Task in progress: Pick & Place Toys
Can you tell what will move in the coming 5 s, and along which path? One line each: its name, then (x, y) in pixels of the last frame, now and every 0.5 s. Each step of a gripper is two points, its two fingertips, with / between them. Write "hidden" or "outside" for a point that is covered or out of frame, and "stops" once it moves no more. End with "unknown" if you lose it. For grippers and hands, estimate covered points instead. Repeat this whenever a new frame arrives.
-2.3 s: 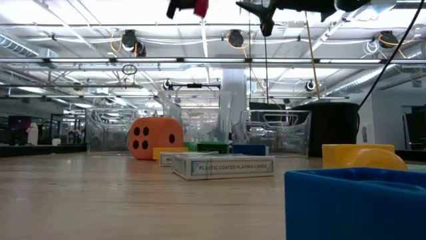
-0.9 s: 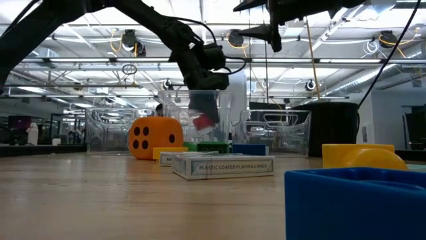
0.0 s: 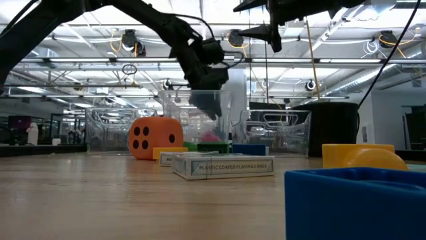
robot's left gripper: (216, 119)/(221, 115) (220, 66)/(225, 57) outside outside outside outside outside outside outside stops
robot's right gripper: (234, 12)/(239, 33) (234, 12)/(239, 34) (233, 12)/(239, 32) outside outside outside outside outside outside outside outside

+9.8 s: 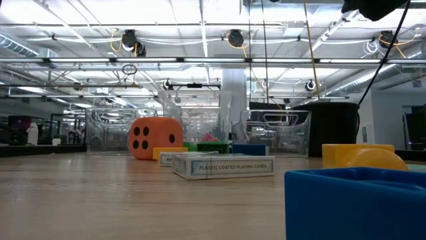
green toy block: hidden hidden hidden hidden hidden hidden (209, 101) (207, 114) (204, 123) (202, 129) (198, 139)
robot's left gripper: outside outside outside outside (216, 10)/(218, 2) (214, 76)/(217, 71) (209, 106)/(213, 104) (208, 119)/(211, 118) (206, 128)/(208, 127) (202, 133)/(204, 132) (202, 133)/(206, 132)
robot's right gripper: outside outside outside outside outside outside outside outside outside/(241, 4) outside/(243, 16) outside/(243, 16)

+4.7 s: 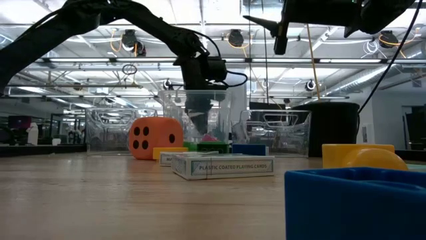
green toy block: (201, 131) (196, 143) stops
robot's left gripper: (202, 133)/(205, 132) (206, 126)/(211, 124) (220, 69)/(226, 60) outside outside outside outside outside outside outside outside
robot's right gripper: outside/(243, 16) outside/(243, 16) outside/(244, 19) outside/(244, 19) outside/(244, 20) outside/(244, 21) outside/(244, 21) outside/(244, 21) outside/(244, 21) (246, 5)/(246, 25) (248, 10)/(248, 30)

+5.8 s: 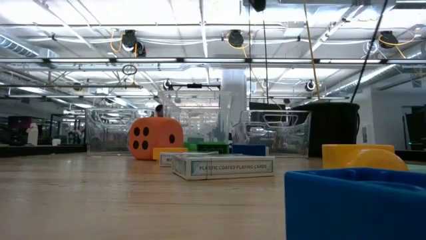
white playing card box: (223, 167) (223, 167) (223, 167) (223, 167) (223, 167) (216, 133) (198, 49) (223, 6) (237, 24) (242, 66) (254, 97)
robot's right gripper: outside (204, 27)/(199, 49) (220, 89)/(204, 105) (234, 139)/(211, 142) (245, 163)/(223, 158) (241, 163)/(223, 158) (206, 57)/(206, 70) (230, 0)/(243, 13) (236, 22)/(252, 30) (236, 74)/(255, 76) (250, 97)/(270, 97)

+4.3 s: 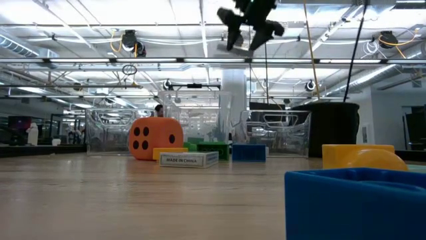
white playing card box: (236, 51) (252, 90) (258, 109) (261, 117) (264, 124) (264, 129) (262, 133) (260, 137) (258, 141) (256, 145) (256, 145)
black bucket: (326, 130) (326, 130) (326, 130) (326, 130) (327, 130) (331, 128) (332, 128) (334, 129) (336, 129) stops
robot's right gripper: (232, 51)/(250, 54) (245, 89)/(265, 89) (249, 111)/(269, 111) (251, 120)/(271, 122) (254, 123)/(273, 125) (255, 128)/(275, 129) (252, 127)/(272, 129) (252, 127)/(272, 128) (247, 126)/(268, 129) (247, 113)/(267, 117) (234, 78)/(250, 89)

